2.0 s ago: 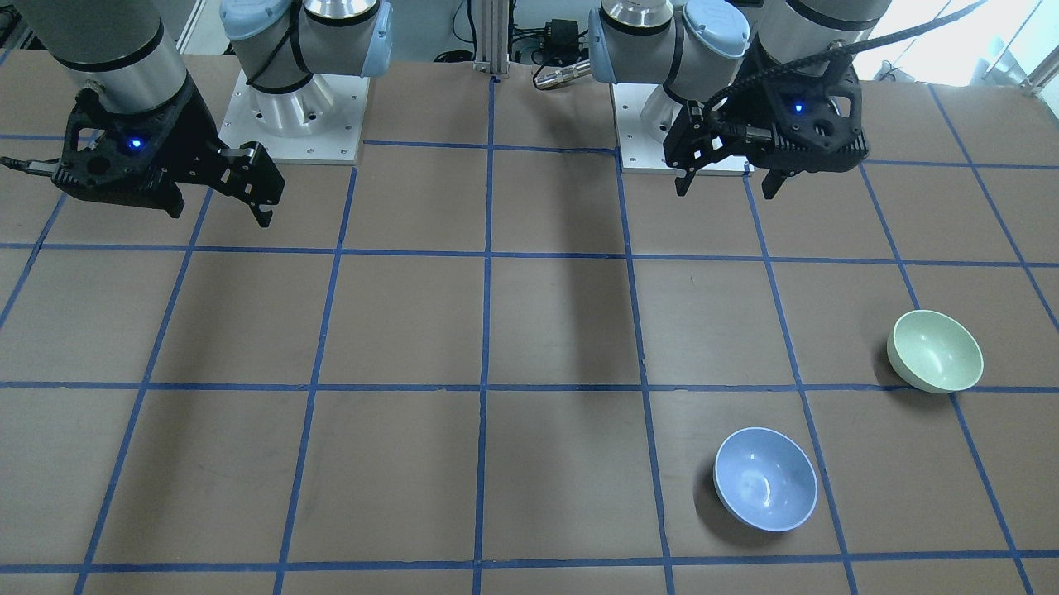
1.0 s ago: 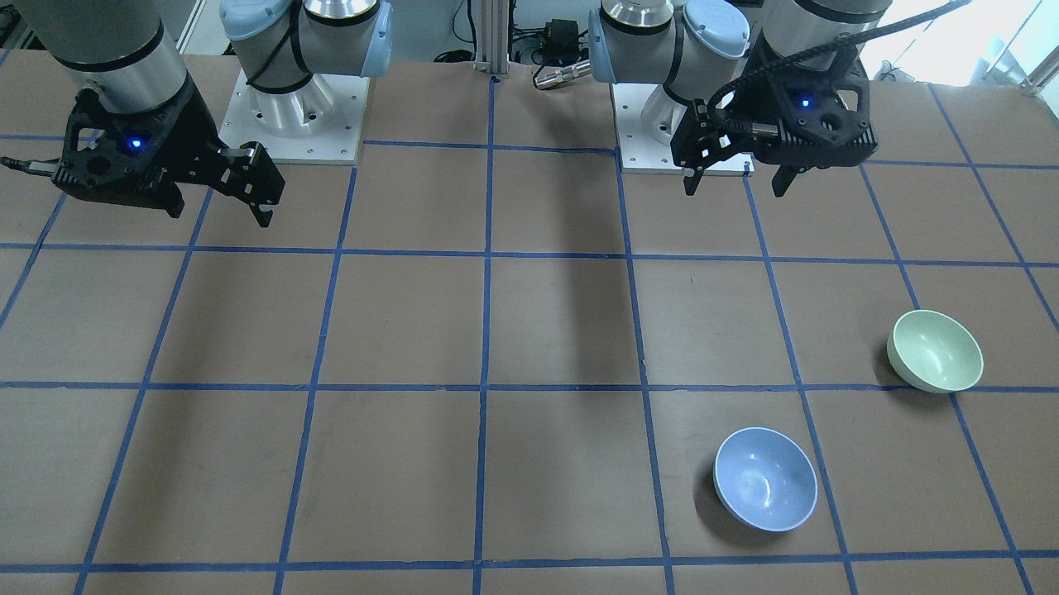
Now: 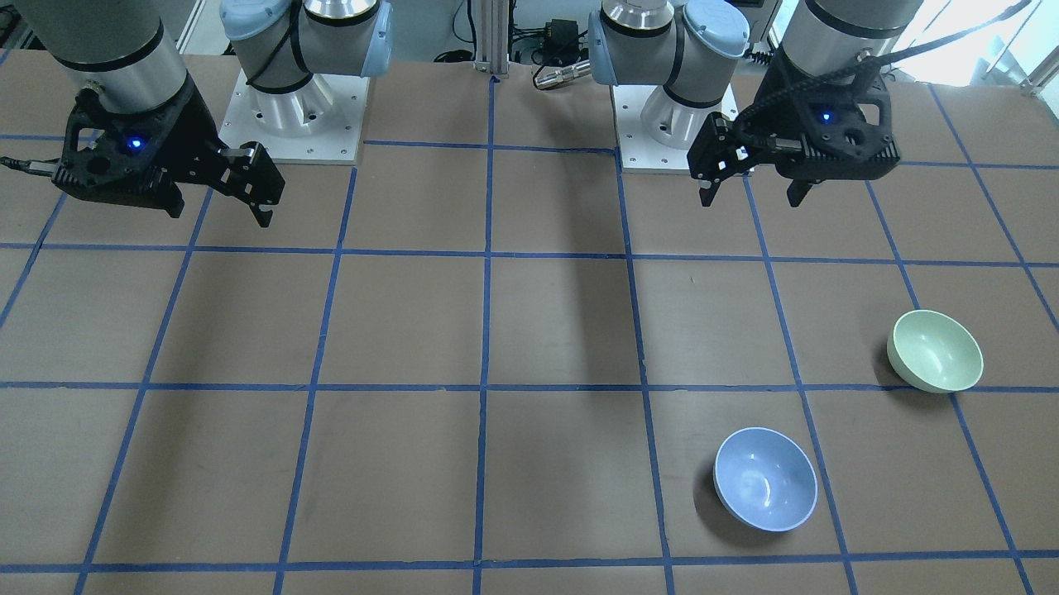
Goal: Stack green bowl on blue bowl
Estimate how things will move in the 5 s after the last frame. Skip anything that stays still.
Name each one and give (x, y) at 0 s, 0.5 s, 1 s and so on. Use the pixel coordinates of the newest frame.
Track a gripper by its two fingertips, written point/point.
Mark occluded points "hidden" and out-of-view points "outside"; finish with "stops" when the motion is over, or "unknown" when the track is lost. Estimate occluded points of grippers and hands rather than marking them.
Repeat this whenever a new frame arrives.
robot's left gripper: (789, 204)/(710, 204) (900, 240)/(828, 246) (980, 272)/(917, 276) (1021, 309)/(962, 307) (1027, 339)/(974, 335) (1010, 363)/(961, 358) (980, 363)/(937, 355) (971, 363)/(931, 355) (960, 369)/(929, 362) (954, 369)/(931, 364) (950, 368)/(944, 367)

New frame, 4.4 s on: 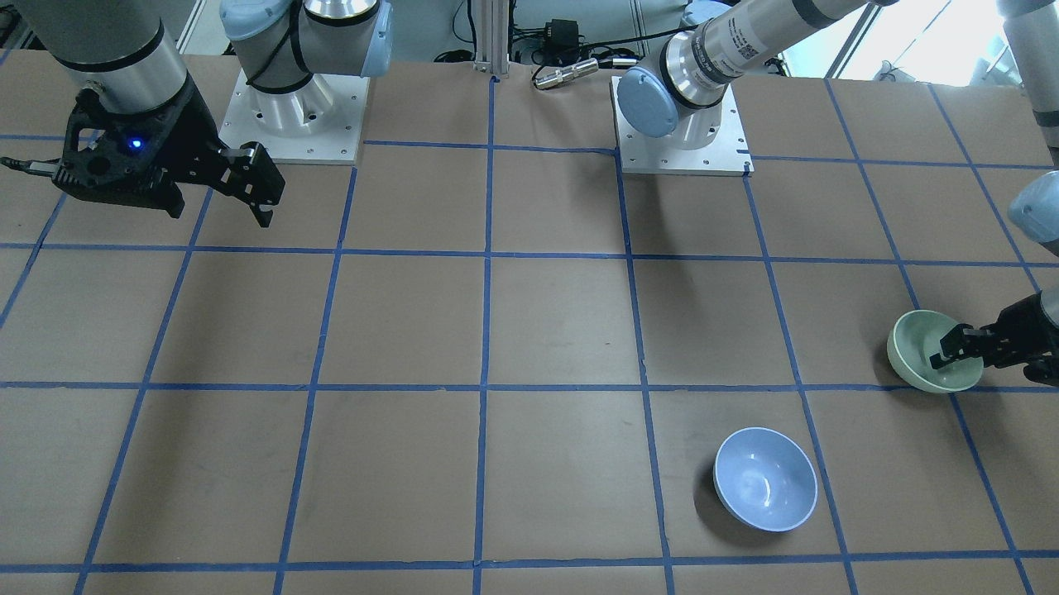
green bowl: (935, 352) (941, 352) (947, 352) (951, 355) (942, 368) (904, 400) (865, 431) (822, 466) (805, 473) (793, 475) (784, 476)
robot's left gripper: (955, 369)/(931, 364) (948, 368)/(942, 367) (962, 366)/(958, 365) (980, 363)/(976, 362) (968, 382)/(964, 381) (950, 403)/(945, 402) (890, 440)/(886, 439) (842, 470)/(837, 470) (824, 481)/(820, 481) (813, 481)/(809, 481) (814, 480)/(804, 480)

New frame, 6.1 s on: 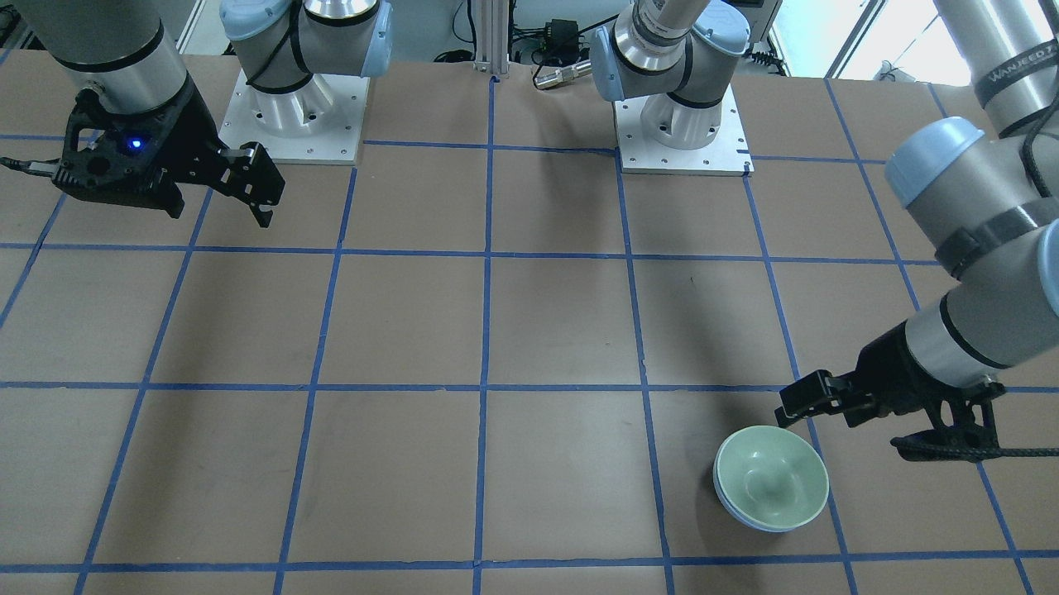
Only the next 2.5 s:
robot's left gripper: (843, 422)/(781, 421) (816, 335)/(745, 332) (779, 264)/(698, 258) (778, 206)/(694, 199) (771, 199)/(689, 191) (766, 201)/(686, 194)

